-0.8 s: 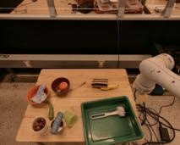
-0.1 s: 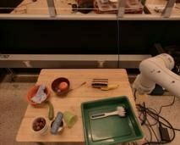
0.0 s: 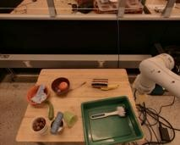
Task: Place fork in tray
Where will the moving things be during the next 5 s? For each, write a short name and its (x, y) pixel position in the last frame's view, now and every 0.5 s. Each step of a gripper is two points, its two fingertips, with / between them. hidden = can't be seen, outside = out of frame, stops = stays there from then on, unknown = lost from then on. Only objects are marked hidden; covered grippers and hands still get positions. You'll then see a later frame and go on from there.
robot's right gripper: (138, 103)/(134, 86) (138, 103)/(134, 86) (138, 103)/(134, 86) (138, 103)/(134, 86) (138, 103)/(134, 86) (131, 97)/(127, 81) (111, 89)/(105, 73) (108, 89)/(103, 73) (108, 88)/(102, 73) (96, 86)/(87, 73) (87, 87)/(78, 76)

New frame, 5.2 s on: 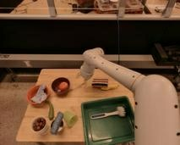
metal fork: (75, 89) (75, 89) (76, 89) (76, 88) (77, 82) (86, 78) (101, 79) (111, 86) (112, 87) (118, 105) (115, 120)
robot's right gripper: (85, 87)/(76, 77) (81, 90)/(72, 81) (78, 91)/(71, 84) (75, 90)/(73, 89) (74, 86)/(73, 85) (80, 78)/(79, 77) (99, 80)/(98, 79) (109, 86)/(108, 85) (110, 88)/(109, 87) (116, 104)/(115, 103) (114, 122)/(113, 118)

